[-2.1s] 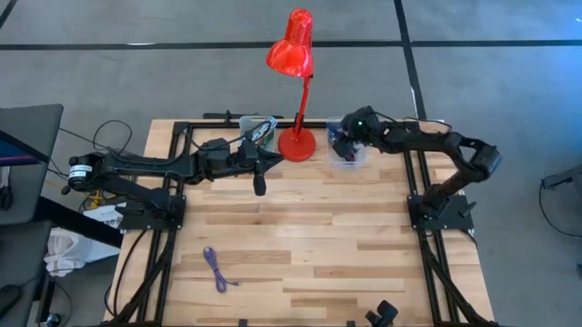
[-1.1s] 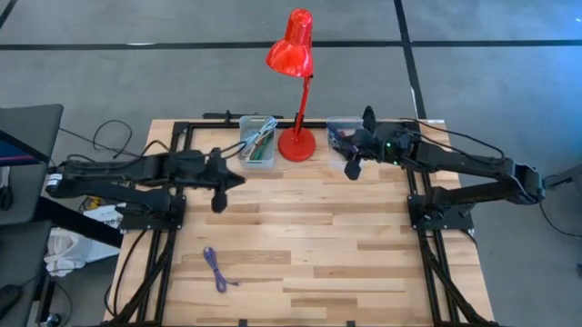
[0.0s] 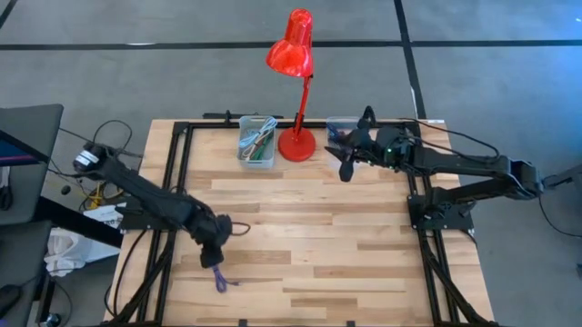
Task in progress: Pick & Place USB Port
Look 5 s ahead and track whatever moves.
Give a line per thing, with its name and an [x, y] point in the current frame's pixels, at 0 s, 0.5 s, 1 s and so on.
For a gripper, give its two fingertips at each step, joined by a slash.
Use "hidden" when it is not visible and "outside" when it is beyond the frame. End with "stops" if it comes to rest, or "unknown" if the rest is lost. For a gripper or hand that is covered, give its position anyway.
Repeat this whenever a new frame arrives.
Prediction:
purple USB cable: [216, 270] [216, 270] [216, 270] [216, 270] [213, 268] [212, 264] [222, 250] [232, 222] [238, 179] [244, 138] [251, 133]
robot's left gripper: [215, 244]/[217, 251] [209, 252]/[212, 259] [207, 256]/[213, 260] [206, 256]/[213, 260] [208, 255]/[215, 259] [218, 254]/[219, 254] [227, 244]/[227, 244] [243, 215]/[243, 216] [250, 179]/[250, 179] [253, 133]/[253, 133] [260, 120]/[260, 120]
robot's right gripper: [325, 147]/[328, 140] [323, 150]/[326, 143] [323, 150]/[326, 142] [323, 152]/[326, 144] [323, 151]/[326, 143] [323, 151]/[326, 143] [323, 151]/[326, 143] [325, 150]/[328, 142] [334, 151]/[336, 143] [344, 157]/[347, 149] [350, 156]/[352, 148]

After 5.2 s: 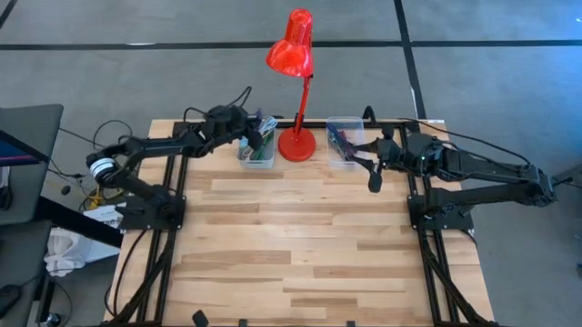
robot's left gripper: [260, 120]/[261, 120] [263, 124]/[264, 124] [259, 120]/[260, 121] [254, 117]/[258, 119] [270, 131]/[272, 135] [271, 143]/[271, 148] [261, 174]/[260, 180] [251, 185]/[250, 190] [239, 193]/[238, 198] [238, 197]/[237, 202] [238, 201]/[237, 206]
robot's right gripper: [350, 156]/[352, 148] [350, 156]/[352, 148] [350, 156]/[352, 148] [350, 156]/[352, 148] [352, 157]/[355, 149] [372, 163]/[373, 155] [383, 174]/[384, 165] [387, 179]/[387, 171] [397, 177]/[397, 168] [383, 175]/[384, 167] [372, 182]/[373, 175]

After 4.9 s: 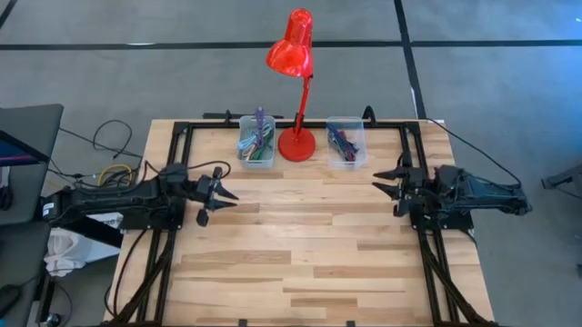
robot's right gripper: [373, 182]/[374, 174] [371, 188]/[372, 181] [365, 193]/[366, 187] stops

